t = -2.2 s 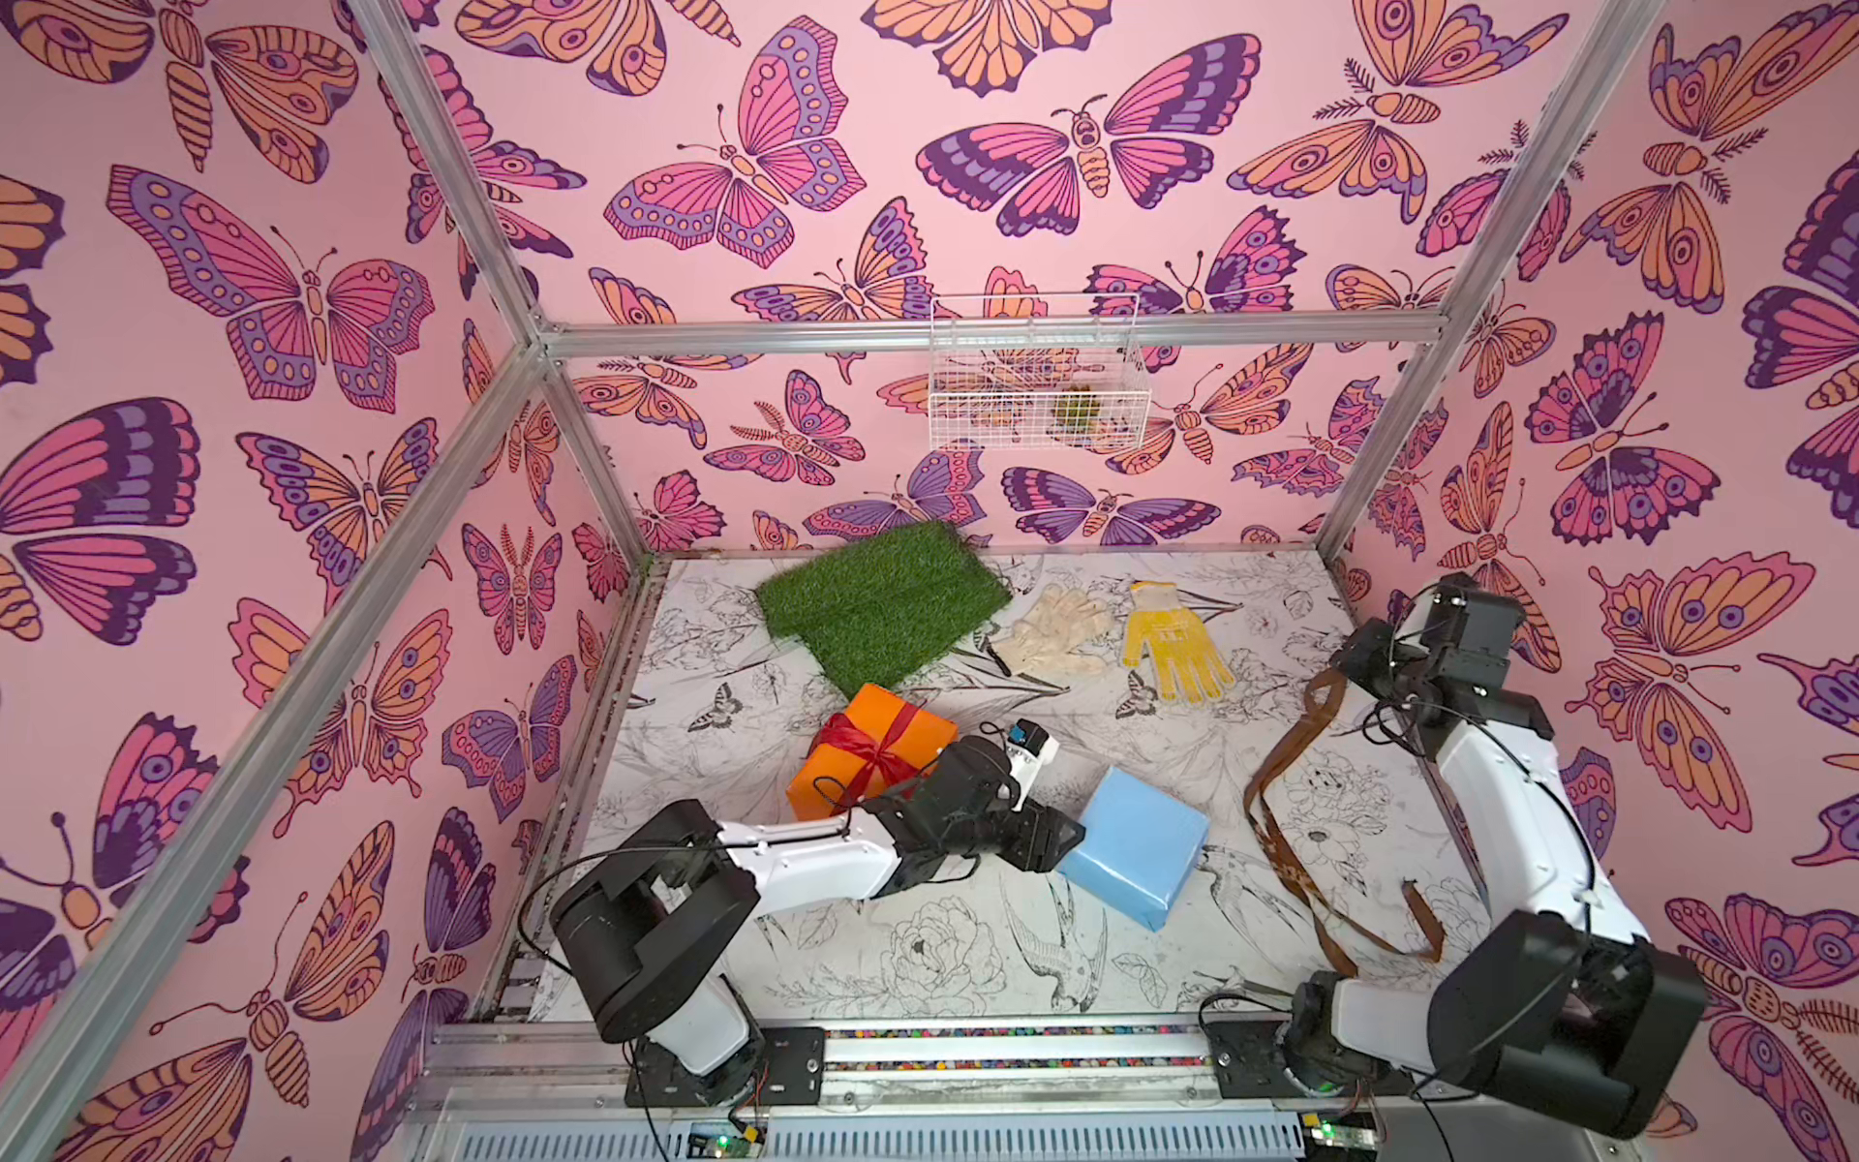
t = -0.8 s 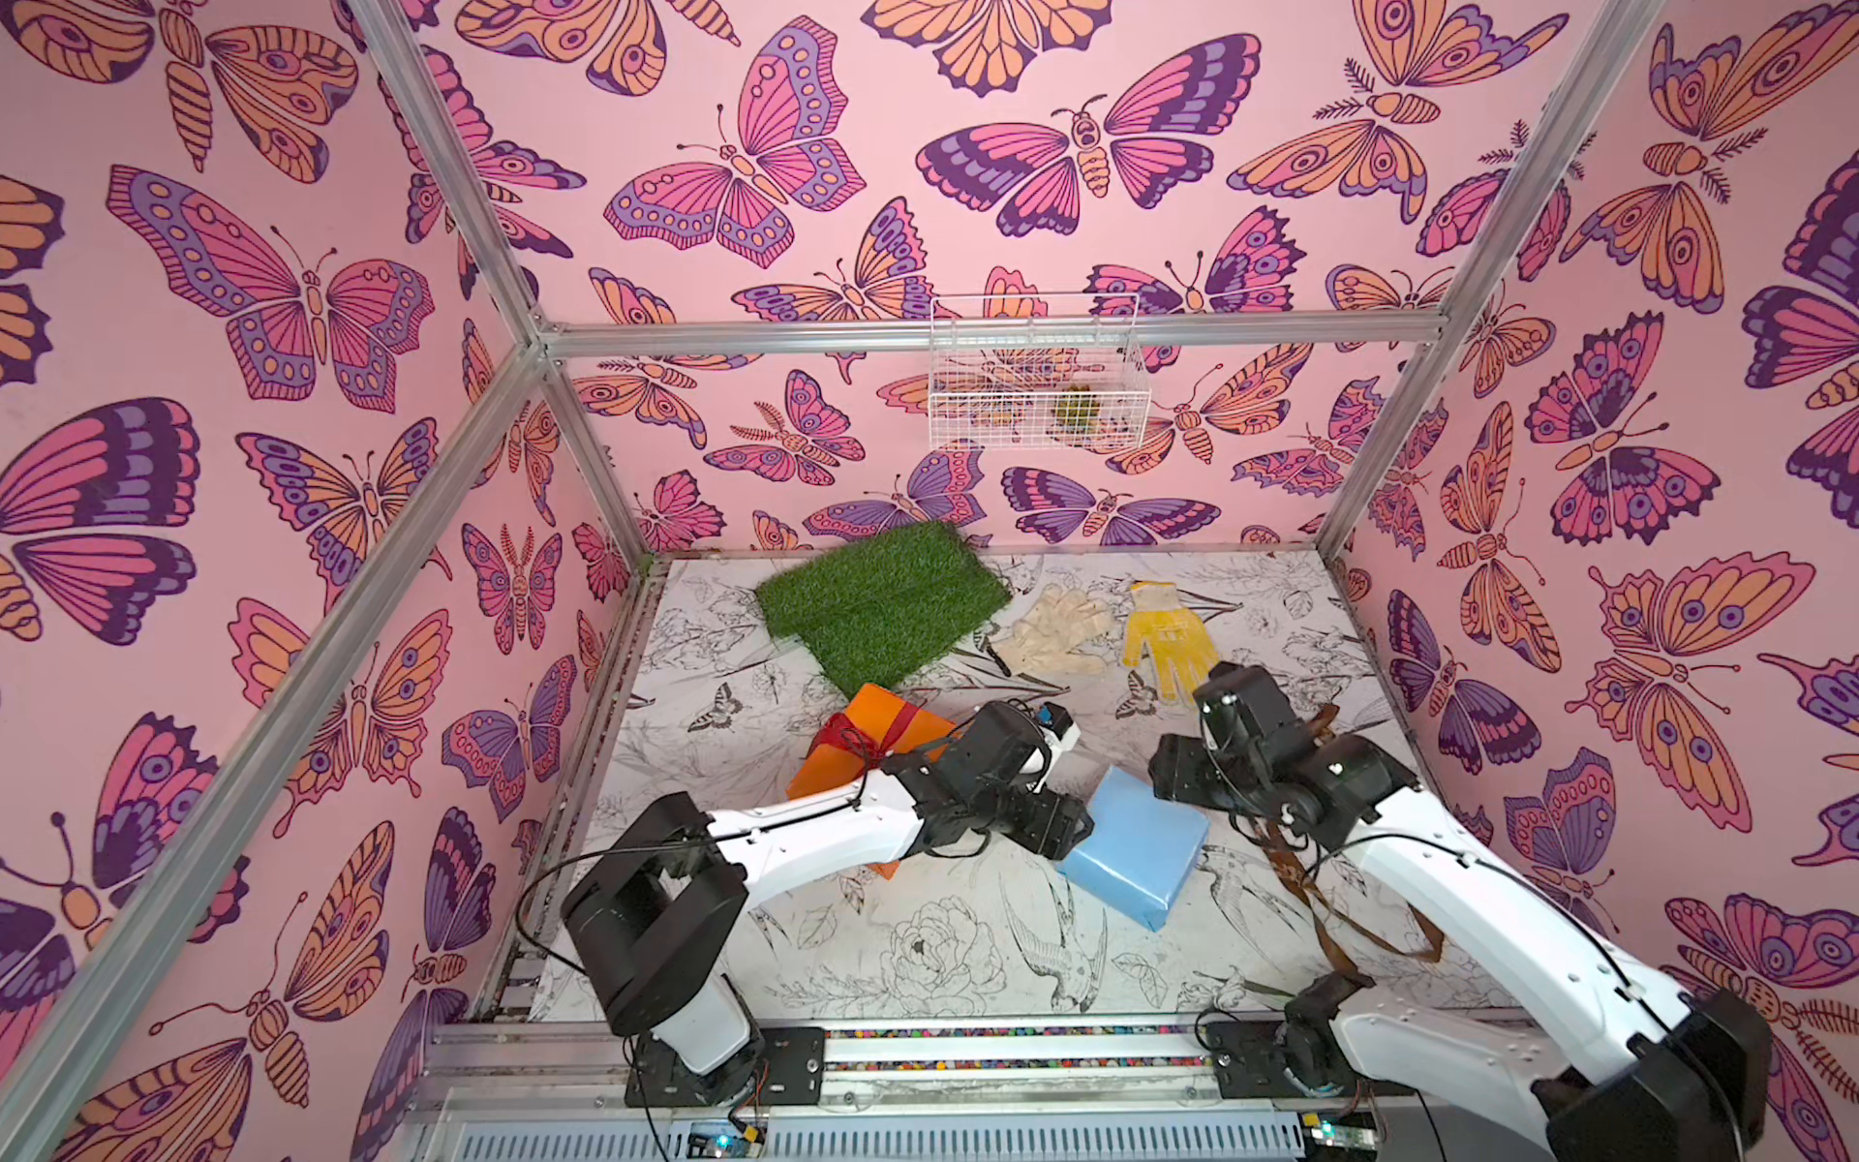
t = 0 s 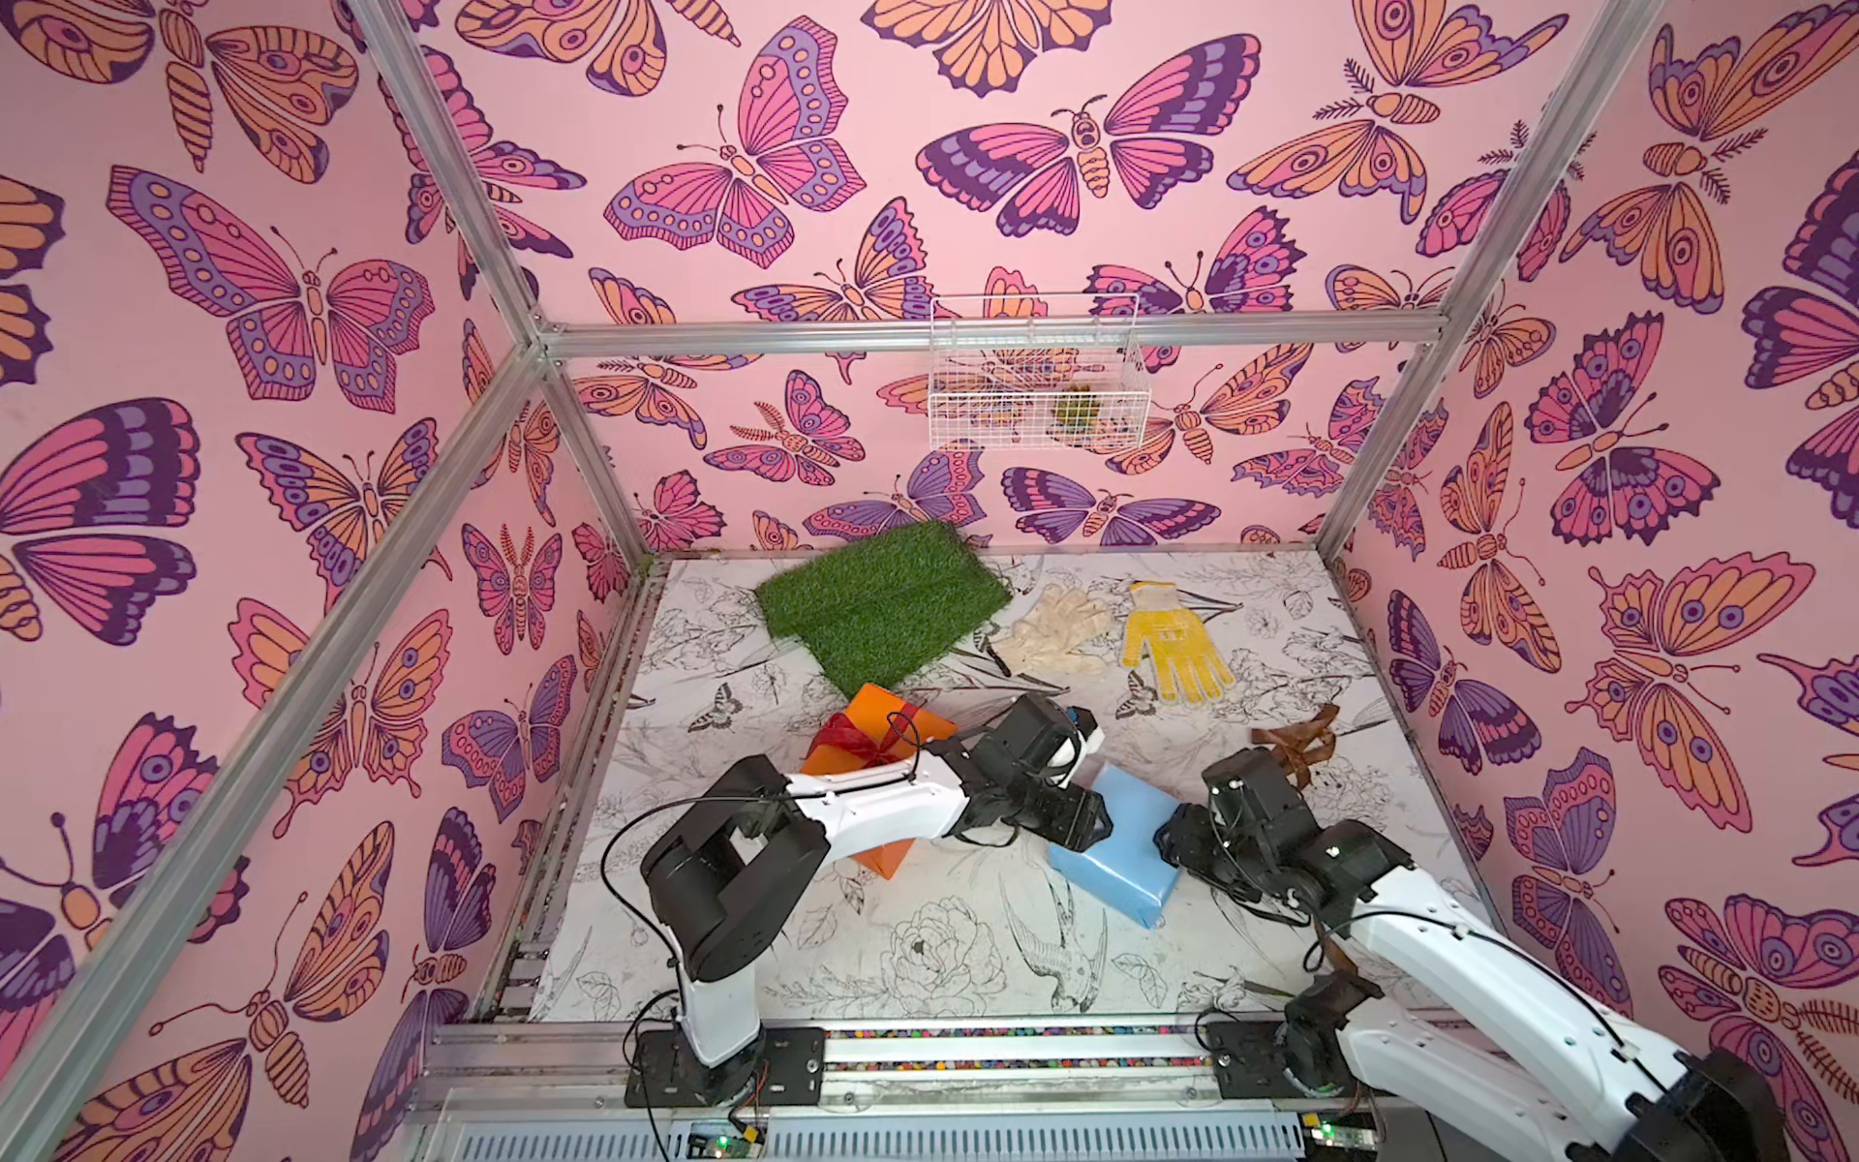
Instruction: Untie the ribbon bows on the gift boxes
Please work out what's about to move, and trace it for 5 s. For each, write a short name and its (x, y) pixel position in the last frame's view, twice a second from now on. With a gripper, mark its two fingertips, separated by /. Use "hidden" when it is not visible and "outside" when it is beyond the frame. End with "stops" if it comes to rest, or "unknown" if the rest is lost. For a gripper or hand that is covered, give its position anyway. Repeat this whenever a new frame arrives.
light blue gift box: (1124, 845) (1153, 816) (1167, 743) stops
orange gift box: (874, 779) (874, 779) (874, 779) (874, 779) (874, 779) (874, 779) (902, 796) (963, 827) (976, 834) (979, 833) (991, 825)
red ribbon: (874, 770) (874, 770) (874, 770) (874, 770) (874, 770) (874, 770) (910, 787) (972, 816) (985, 822) (987, 820) (999, 810)
left gripper: (1110, 834)/(1112, 825) (1133, 805)/(1133, 796) (1138, 742)/(1138, 733) (1136, 730)/(1136, 721) (959, 675)/(959, 666) (873, 712)/(871, 703) (905, 760)/(903, 752) (966, 786)/(963, 777) (971, 784)/(968, 776) (963, 821)/(961, 812) (978, 829)/(978, 820)
right gripper: (1156, 842)/(1159, 834) (1179, 802)/(1182, 793) (1185, 706)/(1188, 698) (1180, 697)/(1183, 689) (1093, 694)/(1095, 686) (1041, 745)/(1044, 736) (1042, 762)/(1045, 754) (1062, 790)/(1065, 781) (1065, 806)/(1068, 798) (1041, 805)/(1044, 796) (1037, 786)/(1040, 777)

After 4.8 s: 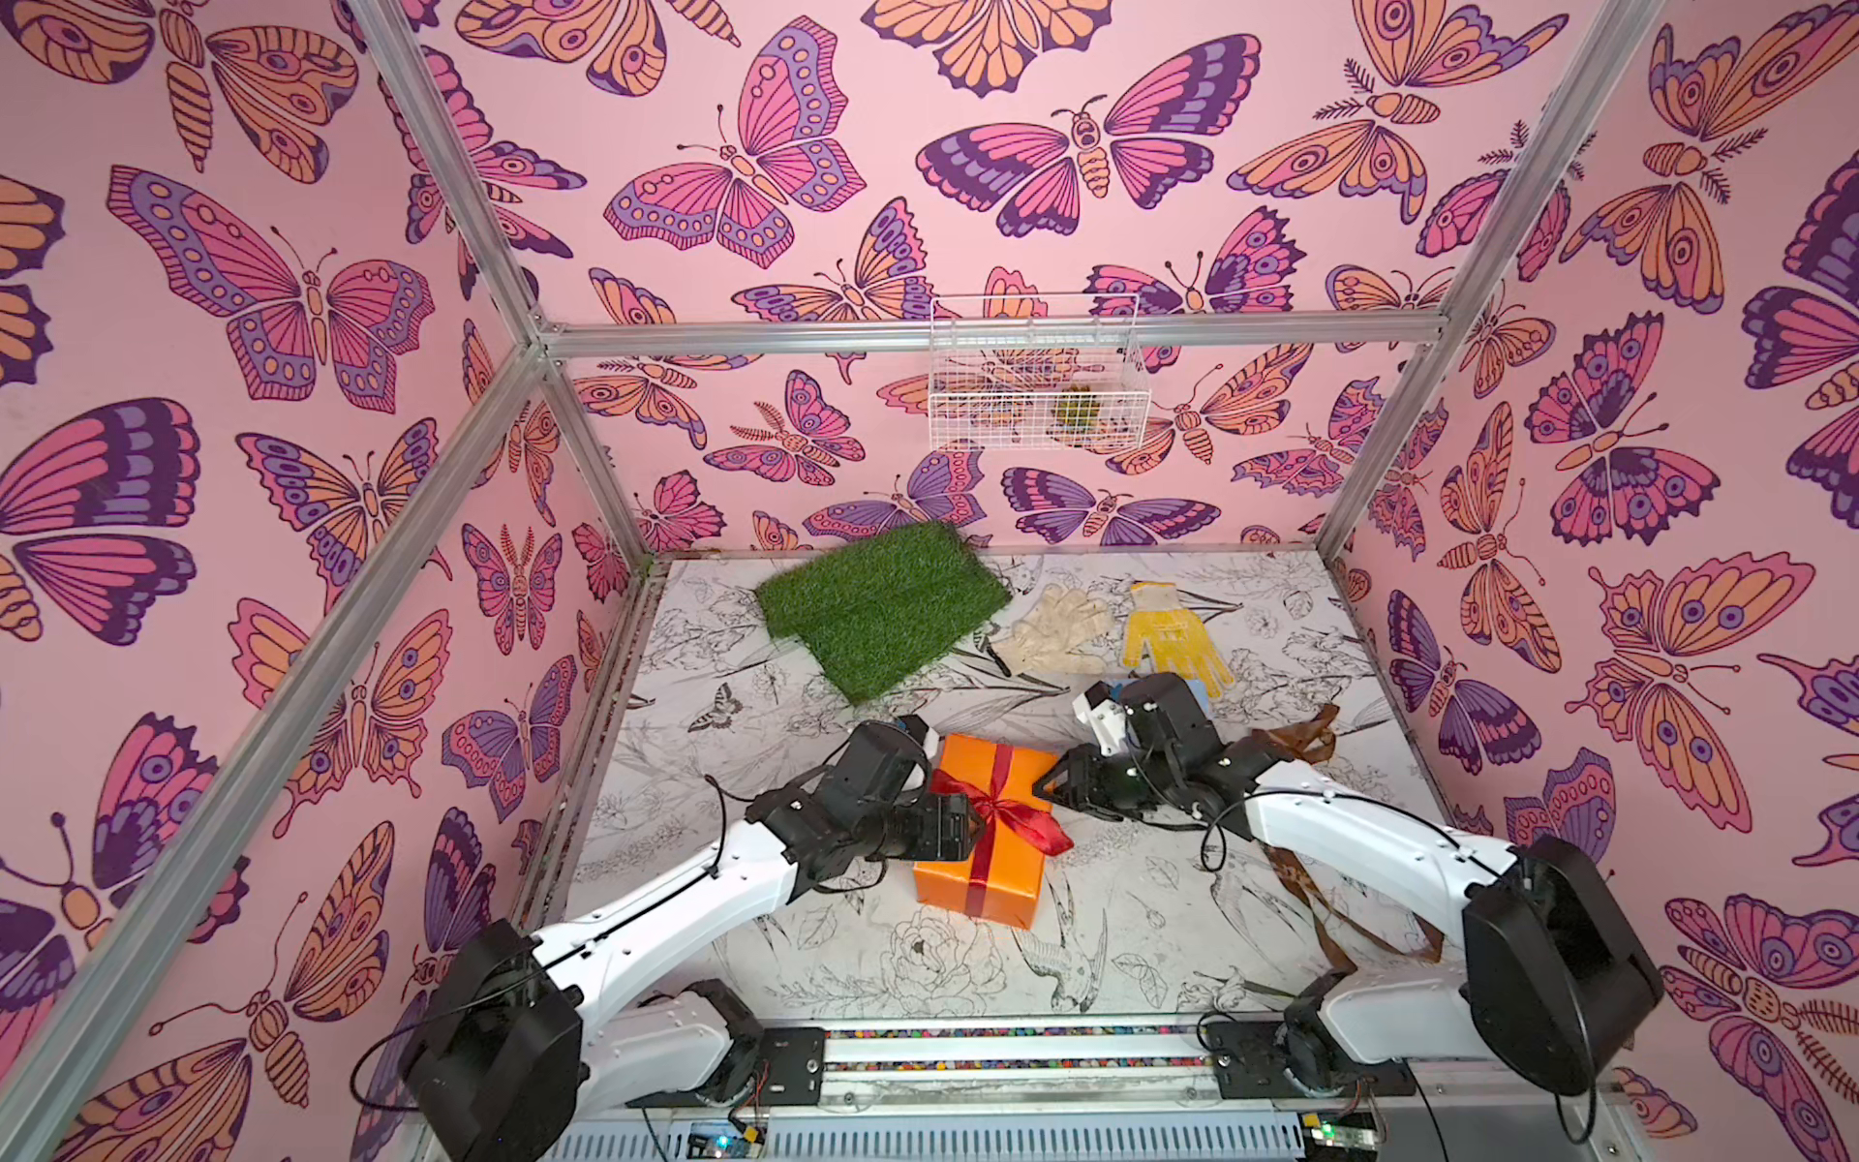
red ribbon: (993, 816) (1007, 801) (1011, 793) (1008, 793) (1008, 793) (1008, 792) (1008, 790) (1008, 790) (1008, 790) (1013, 786) (1028, 773)
left gripper: (973, 831)/(973, 822) (984, 825)/(984, 816) (981, 792)/(980, 784) (972, 762)/(969, 754) (973, 769)/(970, 760) stops
right gripper: (1031, 793)/(1034, 784) (1046, 776)/(1049, 765) (1060, 779)/(1063, 765) (1057, 785)/(1059, 766) (1042, 773)/(1046, 753) (1036, 764)/(1042, 745) (1032, 746)/(1038, 729) (1027, 739)/(1033, 723) (1035, 747)/(1038, 740) (1058, 719)/(1061, 713) (1098, 683)/(1101, 677)

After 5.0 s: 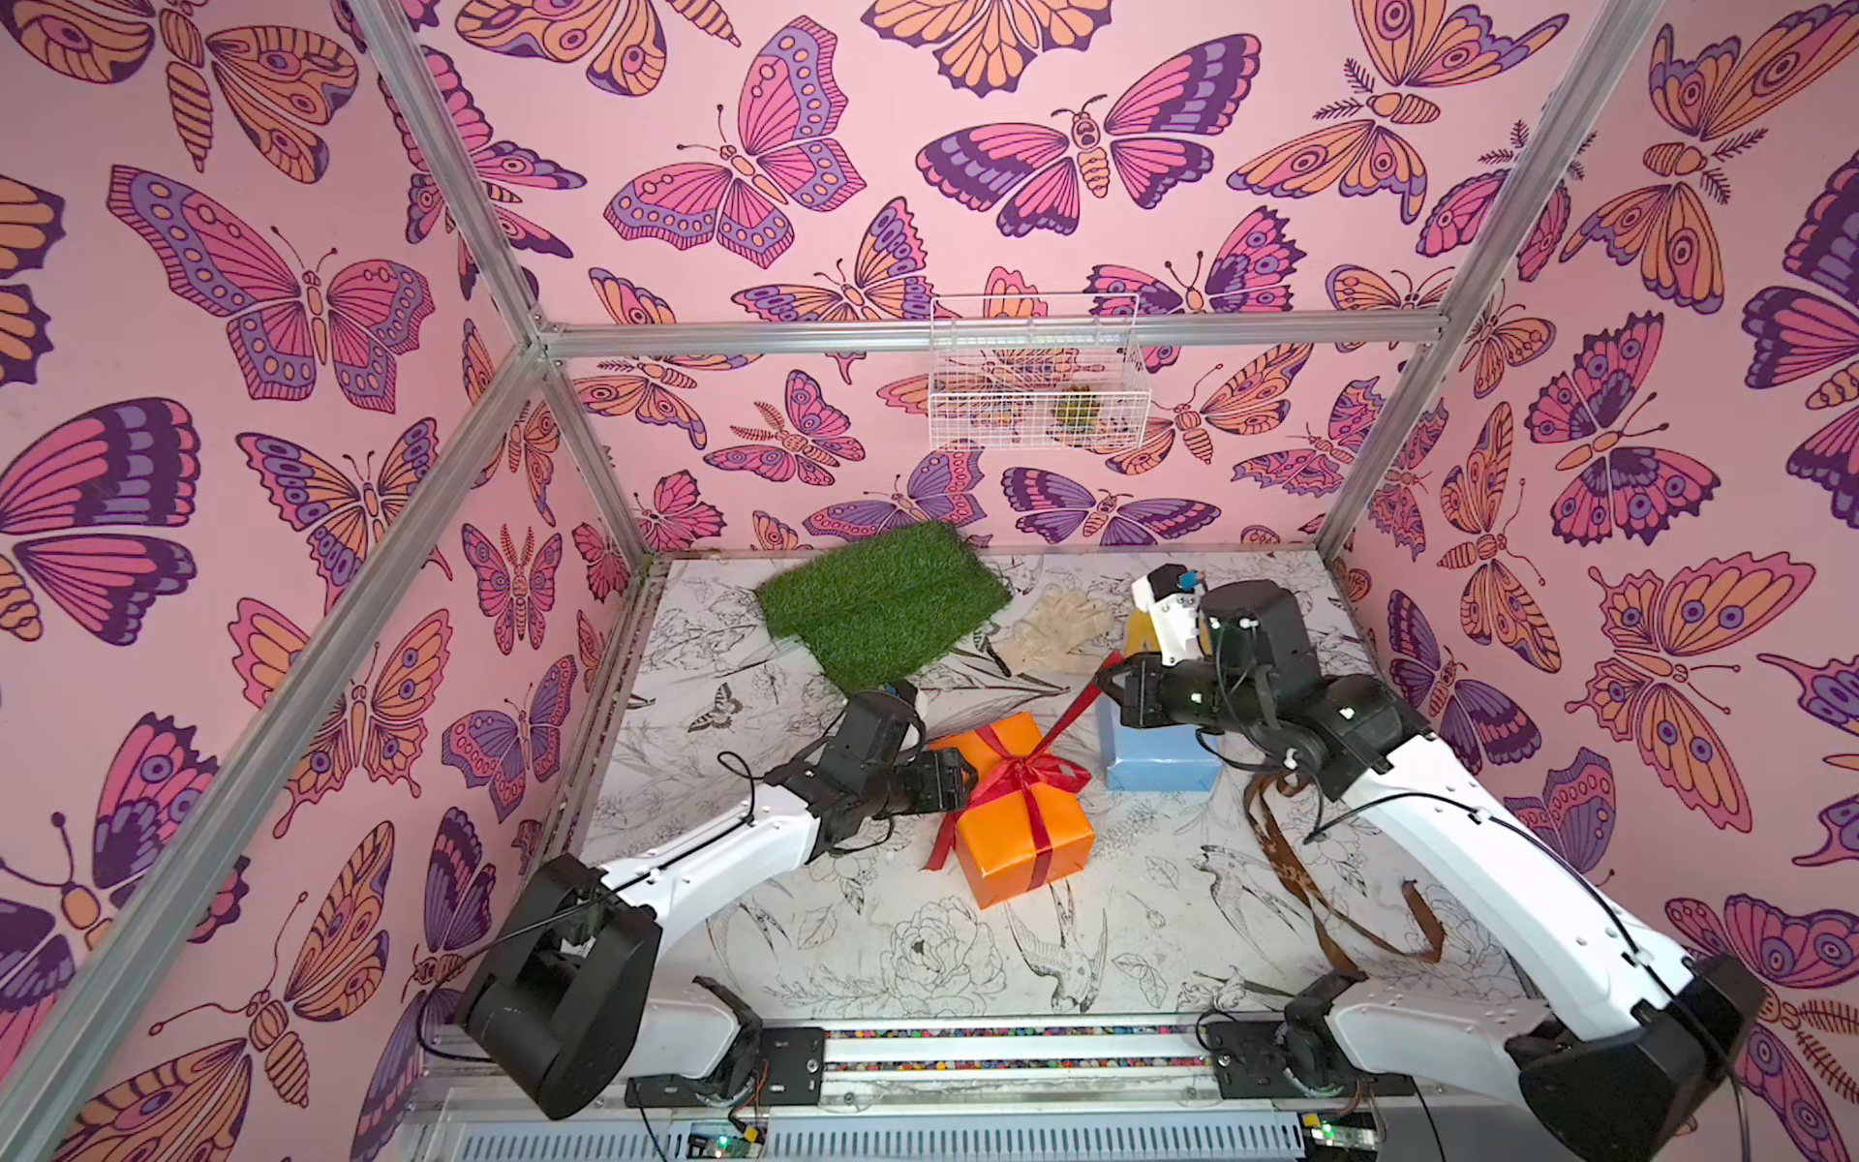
red ribbon: (1028, 773) (1054, 750) (1071, 739) (1053, 772) (1034, 805) (1034, 805) (1034, 805) (1037, 793) (1054, 776) (1081, 764) (1089, 785)
right gripper: (1098, 683)/(1101, 677) (1164, 637)/(1169, 632) (1206, 615)/(1212, 608) (1152, 685)/(1159, 673) (1098, 755)/(1107, 738) (1066, 793)/(1072, 770) (1057, 781)/(1060, 770) (1081, 764)/(1083, 758) (1156, 744)/(1159, 738) (1208, 738)/(1211, 732) (1265, 760)/(1274, 745)

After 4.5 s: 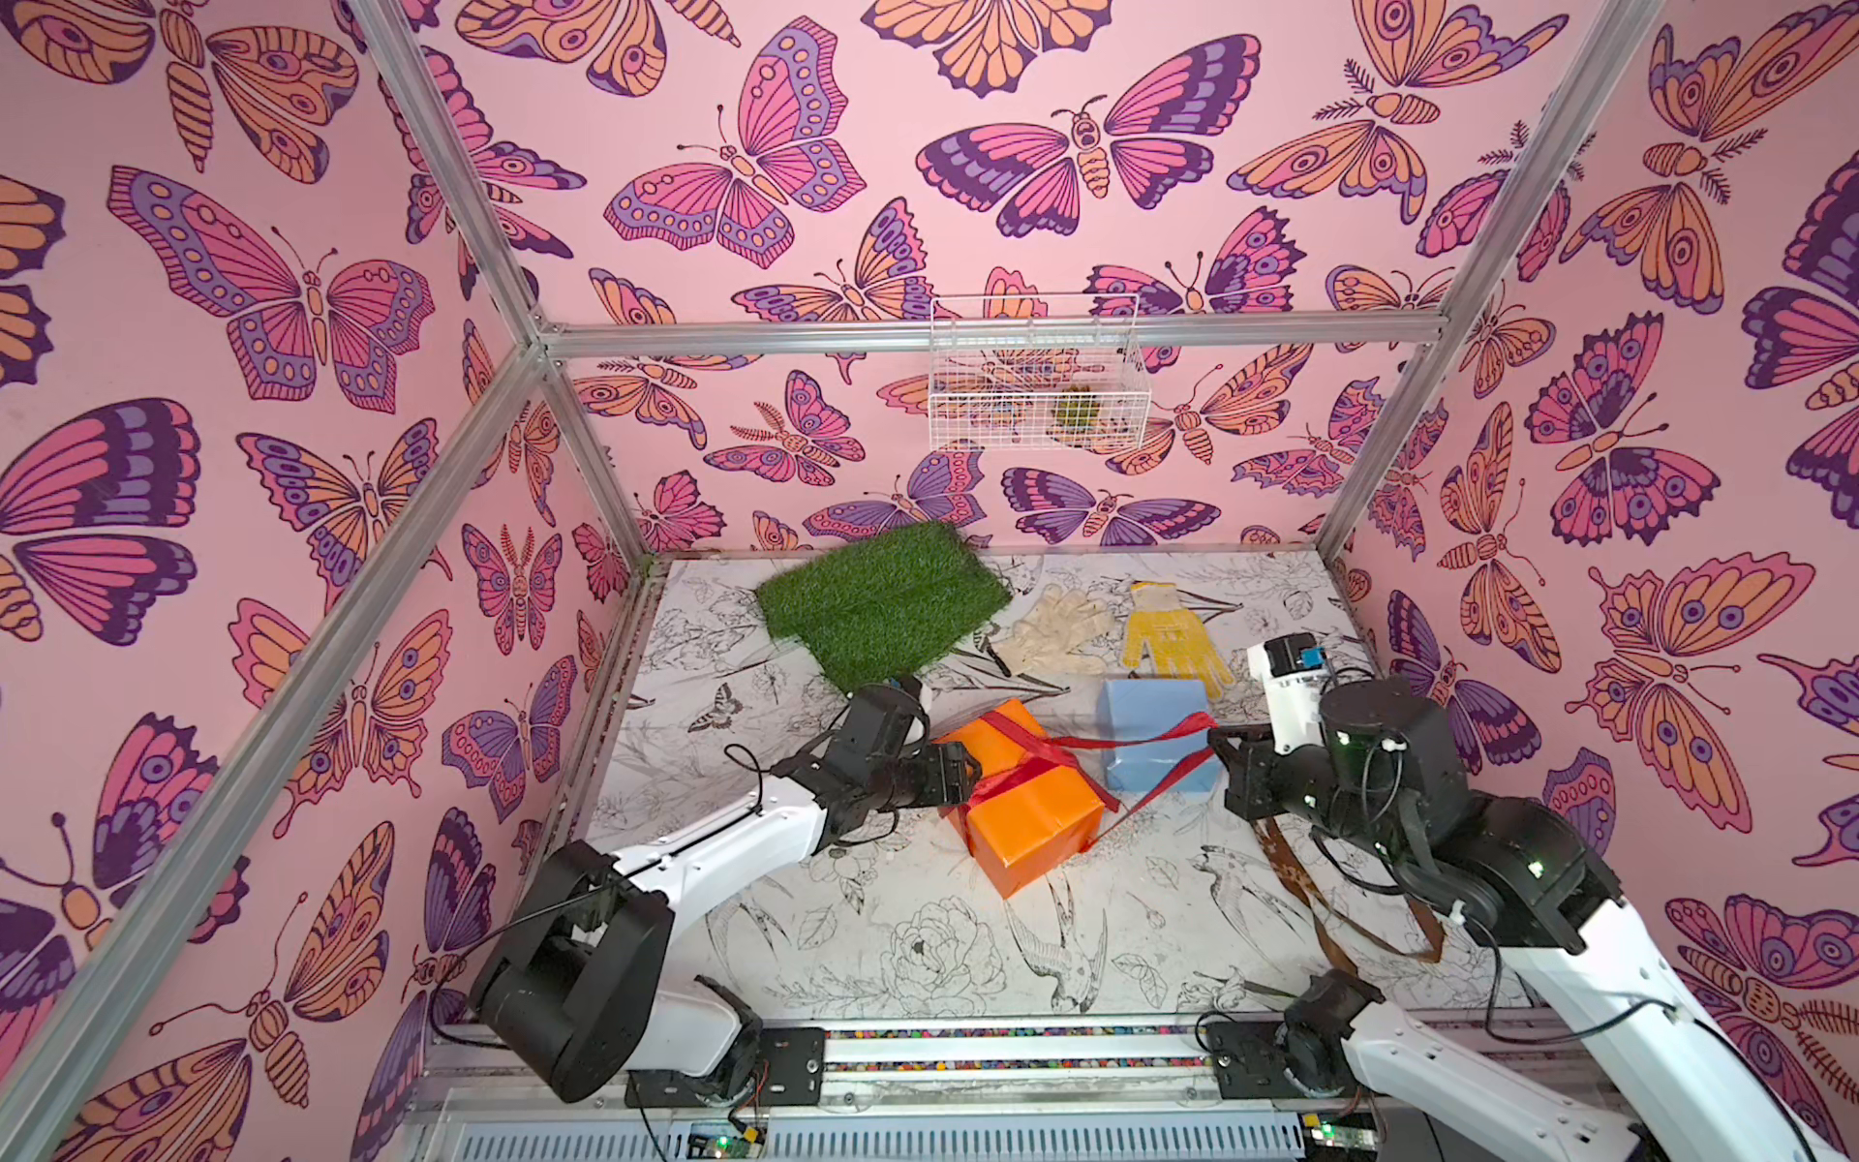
red ribbon: (1081, 764) (1089, 785) (1097, 806) (1106, 823) stops
right gripper: (1208, 738)/(1211, 732) (1265, 760)/(1274, 745) (1322, 781)/(1336, 757) (1333, 799)/(1349, 768) (1159, 797)/(1173, 771) (1043, 808)/(1056, 784) (1018, 813)/(1027, 790) (1012, 811)/(1021, 790) (1004, 799)/(1010, 786) (1009, 787)/(1013, 780) (1022, 752)/(1025, 746)

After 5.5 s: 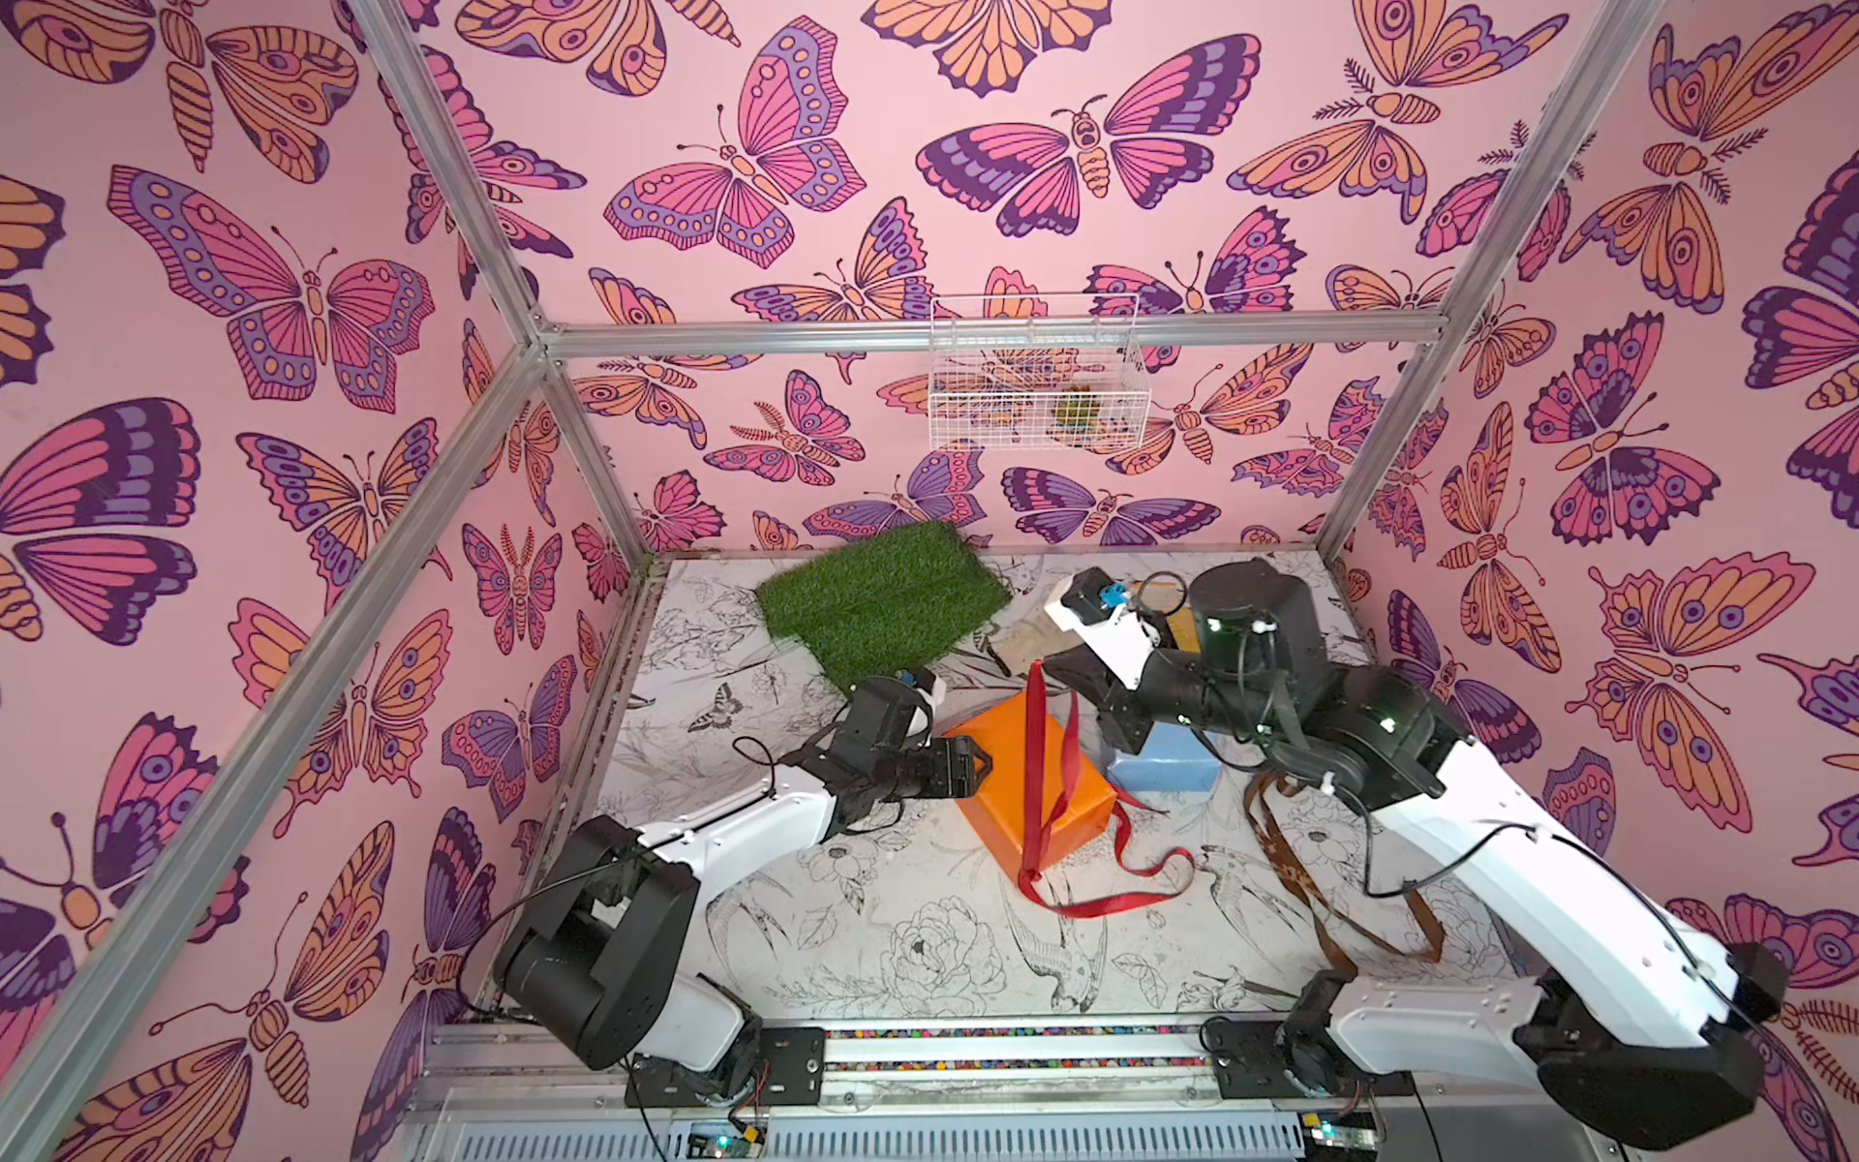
red ribbon: (1072, 805) (1107, 738) (1347, 641) (1508, 758) (1405, 796) (1330, 808) (1293, 831) (1290, 855) stops
right gripper: (1040, 668)/(1043, 662) (1130, 566)/(1136, 558) (1593, 451)/(1610, 442) outside (1528, 494)/(1539, 485) (1422, 548)/(1430, 541) (1336, 623)/(1342, 617) (1299, 718)/(1308, 703) (1275, 784)/(1293, 755) (1150, 713)/(1157, 699) (1083, 747)/(1086, 738)

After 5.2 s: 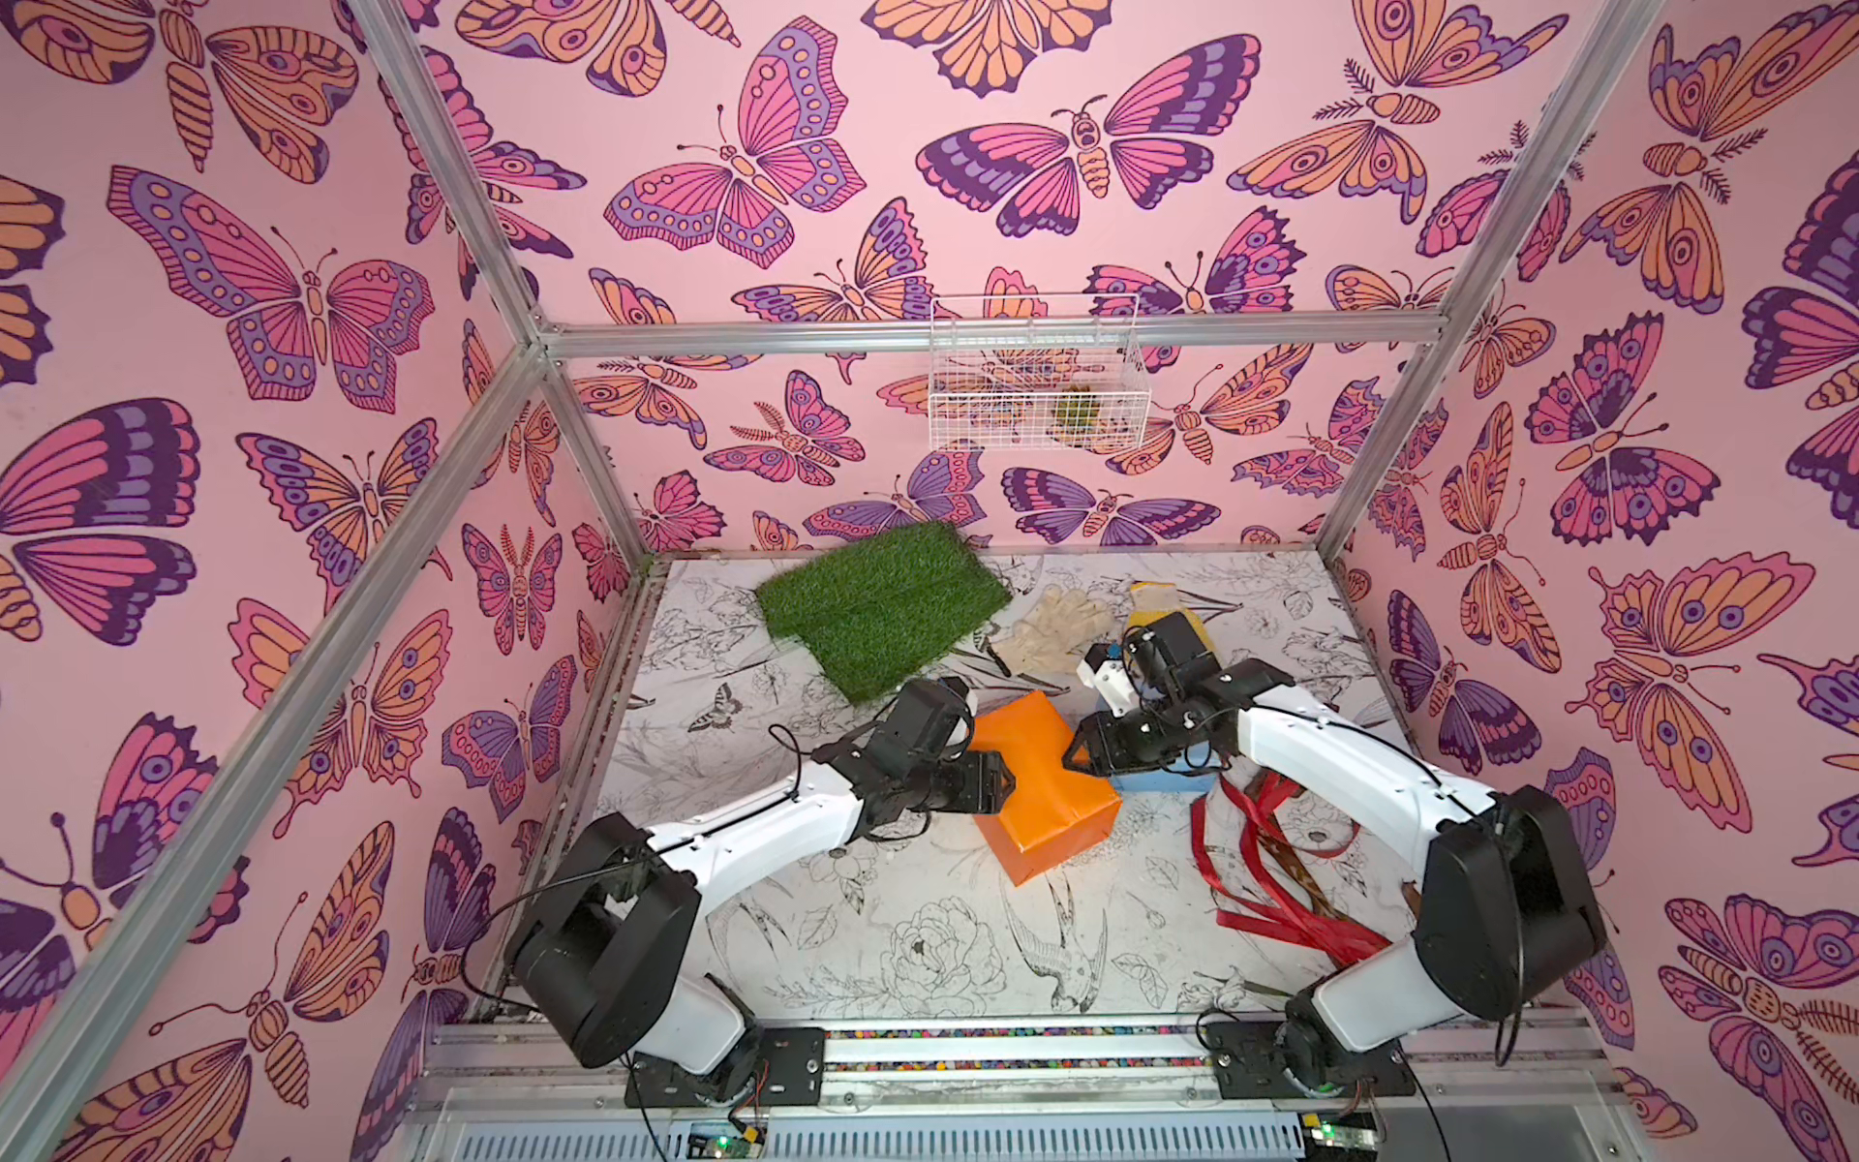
orange gift box: (1037, 787) (1032, 757) (1025, 732) stops
left gripper: (1014, 784)/(1011, 776) (1009, 748)/(1006, 739) (1001, 714)/(998, 706) (932, 675)/(929, 666) (809, 727)/(803, 721) (790, 737)/(784, 733) (785, 720)/(779, 717) stops
right gripper: (1063, 764)/(1066, 755) (1058, 750)/(1061, 742) (1056, 722)/(1059, 713) (1130, 663)/(1133, 655) (1220, 720)/(1226, 712) (1223, 718)/(1228, 712) (1218, 707)/(1224, 702) stops

